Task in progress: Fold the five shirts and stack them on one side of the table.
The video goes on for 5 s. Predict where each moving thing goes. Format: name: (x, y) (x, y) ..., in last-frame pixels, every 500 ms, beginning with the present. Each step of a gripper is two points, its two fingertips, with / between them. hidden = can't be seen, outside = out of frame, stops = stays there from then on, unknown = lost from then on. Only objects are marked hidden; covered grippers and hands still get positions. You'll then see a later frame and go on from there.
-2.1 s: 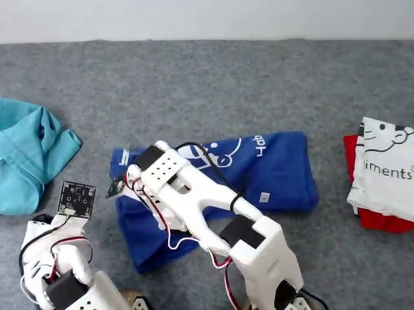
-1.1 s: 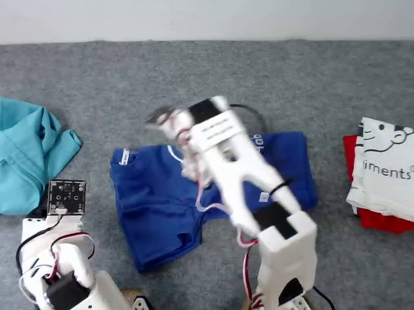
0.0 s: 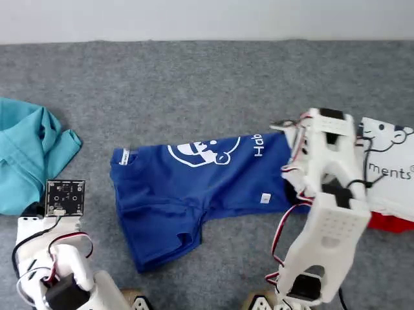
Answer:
right gripper: (291, 192)/(298, 178) (299, 194)/(305, 181) (300, 195)/(306, 182) (300, 184)/(306, 172) (252, 163)/(259, 151) (172, 166)/(179, 156) (149, 168)/(156, 158) (144, 170)/(151, 161) (160, 193)/(166, 182) (174, 234)/(178, 221) (176, 252)/(179, 237)

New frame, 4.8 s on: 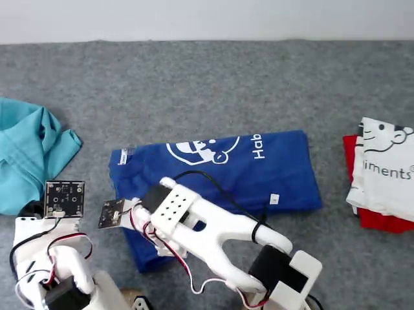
blue printed shirt: (206, 190) (206, 190) (204, 192) (203, 193) (206, 187) (209, 180) stops
right gripper: (176, 249)/(179, 233) (177, 257)/(180, 242) (175, 253)/(178, 246) (173, 247)/(176, 242) (174, 219)/(177, 214) (175, 189)/(178, 184) (170, 180)/(178, 171) (146, 198)/(154, 187) (158, 170)/(166, 160) (148, 188)/(155, 178) (151, 181)/(158, 171)

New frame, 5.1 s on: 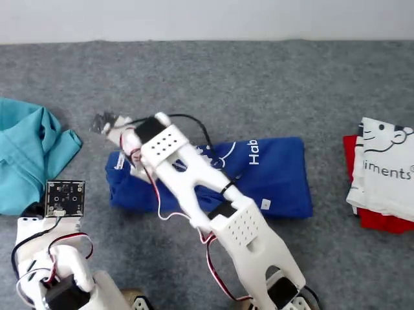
blue printed shirt: (210, 180) (210, 180) (210, 180) (210, 181) (210, 181) (210, 181) (210, 181) (210, 181) (205, 181) (187, 180) (167, 181)
right gripper: (152, 180)/(159, 170) (152, 178)/(159, 168) (153, 178)/(160, 168) (158, 175)/(165, 165) (187, 162)/(196, 153) (248, 161)/(262, 153) (265, 167)/(275, 162) (281, 174)/(288, 170) (265, 169)/(271, 166) (218, 167)/(223, 163) (166, 175)/(172, 171)

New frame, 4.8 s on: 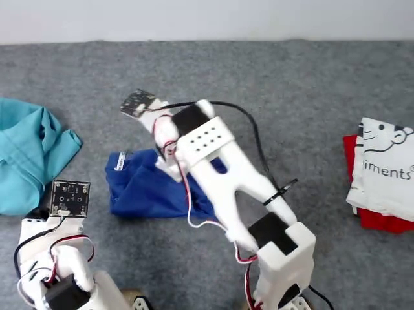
blue printed shirt: (171, 180) (162, 181) (160, 182) (159, 183) (158, 184) (158, 184) (158, 188) (157, 189) (157, 189) (158, 189) (163, 188)
left gripper: (34, 211)/(46, 211) (34, 211)/(46, 211) (34, 211)/(46, 211) (34, 211)/(46, 211) (34, 211)/(46, 211) (37, 210)/(48, 210) (44, 207)/(55, 207) stops
right gripper: (180, 174)/(185, 170) (146, 177)/(151, 172) (156, 169)/(165, 162) (162, 168)/(175, 159) (153, 187)/(163, 176) (143, 184)/(152, 175) (131, 203)/(139, 193) (157, 179)/(169, 170) (184, 160)/(202, 152) (186, 169)/(198, 164) (193, 173)/(201, 169)

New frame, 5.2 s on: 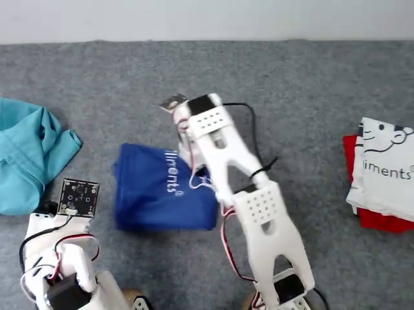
blue printed shirt: (166, 188) (182, 177) (199, 165) (215, 154) (215, 153) (215, 153) (215, 153) (215, 153) (220, 151) (244, 146) (310, 140)
right gripper: (198, 172)/(205, 168) (207, 158)/(212, 151) (215, 144)/(219, 133) (224, 130)/(226, 116) (224, 121)/(235, 112) (220, 121)/(239, 118) (215, 133)/(238, 133) (214, 144)/(237, 146) (229, 145)/(239, 146) (253, 137)/(262, 137) (319, 140)/(328, 139)

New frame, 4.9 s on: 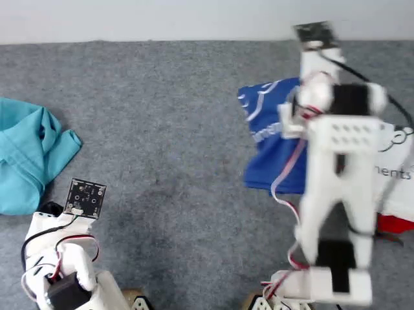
blue printed shirt: (294, 136) (375, 154) (395, 160) (404, 162) (403, 164) (402, 166) stops
left gripper: (47, 205)/(58, 207) (49, 205)/(59, 208) (49, 205)/(59, 208) (49, 205)/(59, 208) (49, 205)/(59, 208) (49, 205)/(59, 208) (48, 205)/(59, 208) (38, 199)/(51, 201) (21, 189)/(38, 189) (14, 180)/(36, 179) (17, 173)/(47, 173)
right gripper: (303, 135)/(312, 134) (386, 162)/(395, 161) (413, 171)/(413, 172) outside outside (382, 174)/(401, 174) (382, 167)/(400, 165) (371, 167)/(388, 164) (354, 174)/(370, 171) (339, 179)/(354, 177) (330, 182)/(345, 180)

